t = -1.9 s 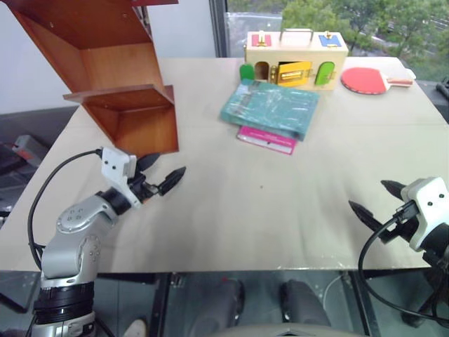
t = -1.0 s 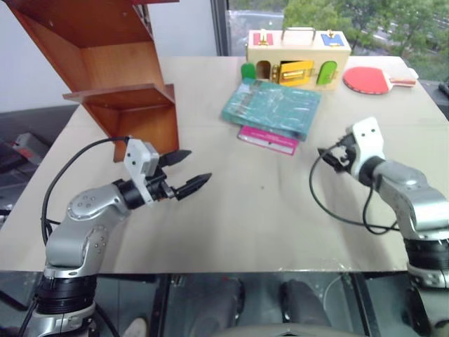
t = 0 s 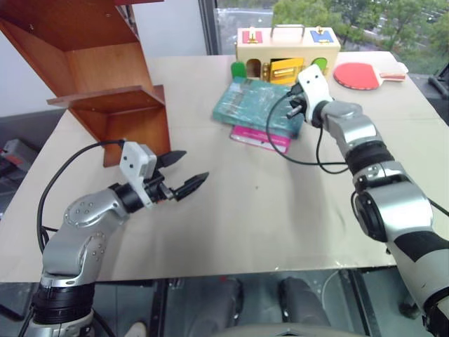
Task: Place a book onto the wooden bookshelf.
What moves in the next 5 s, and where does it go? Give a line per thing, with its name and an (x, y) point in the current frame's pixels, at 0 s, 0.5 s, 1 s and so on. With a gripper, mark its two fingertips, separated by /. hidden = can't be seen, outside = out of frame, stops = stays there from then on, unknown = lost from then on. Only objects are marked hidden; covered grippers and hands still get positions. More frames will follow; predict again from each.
teal book: (262, 106) (254, 107) (260, 106) (258, 107) (255, 107) (251, 107) (249, 108) (252, 108) stops
left gripper: (187, 152)/(209, 172) (184, 154)/(208, 173) (186, 150)/(209, 169) (190, 148)/(213, 168) (190, 149)/(213, 168) (188, 152)/(211, 169) (187, 151)/(210, 169) (190, 148)/(213, 166) stops
right gripper: (288, 103)/(293, 95) (265, 124)/(272, 117) (295, 97)/(306, 85) (292, 135)/(301, 126) (280, 115)/(292, 109) (269, 113)/(278, 109) (265, 128)/(272, 122) (275, 135)/(282, 130) (278, 143)/(286, 138) (264, 141)/(274, 138) (280, 107)/(285, 102)

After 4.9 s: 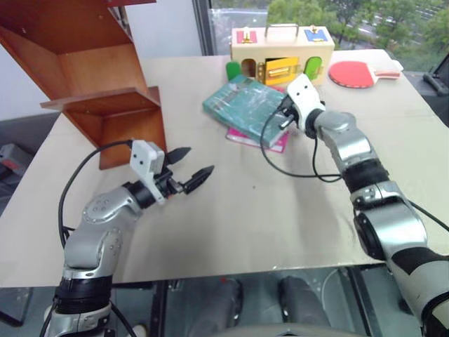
teal book: (253, 110) (250, 110) (248, 113) (252, 119) (256, 126) (266, 127) (271, 127) (279, 105) (288, 77) (281, 55) (167, 55)
left gripper: (192, 147)/(215, 166) (188, 151)/(212, 168) (187, 151)/(211, 168) (191, 150)/(214, 167) (194, 148)/(217, 166) (225, 154)/(244, 164) (255, 143)/(263, 140) (264, 126)/(269, 121) (269, 107)/(274, 103) (249, 84)/(254, 87) (142, 57)/(147, 65)
right gripper: (278, 108)/(283, 103) (287, 100)/(291, 95) (260, 123)/(266, 117) (261, 125)/(267, 120) (262, 126)/(268, 122) (282, 171)/(302, 146) (302, 192)/(332, 163) (305, 188)/(337, 160) (304, 183)/(336, 155) (301, 176)/(333, 147) (291, 159)/(321, 130)

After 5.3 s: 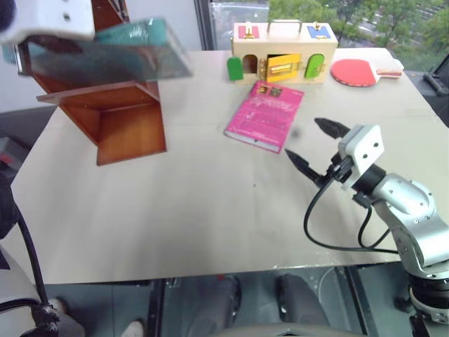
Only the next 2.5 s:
teal book: (98, 55) (93, 72) (98, 73) (109, 71) (102, 71) (105, 75)
left gripper: (79, 41)/(83, 51) (100, 53)/(104, 73) (159, 31)/(168, 69) (190, 67)/(217, 79) (212, 84)/(236, 90) (203, 125)/(224, 136)
right gripper: (285, 149)/(314, 119) (281, 137)/(310, 102) (281, 134)/(309, 98) (300, 135)/(333, 101) (307, 135)/(342, 103) (331, 173)/(362, 145)

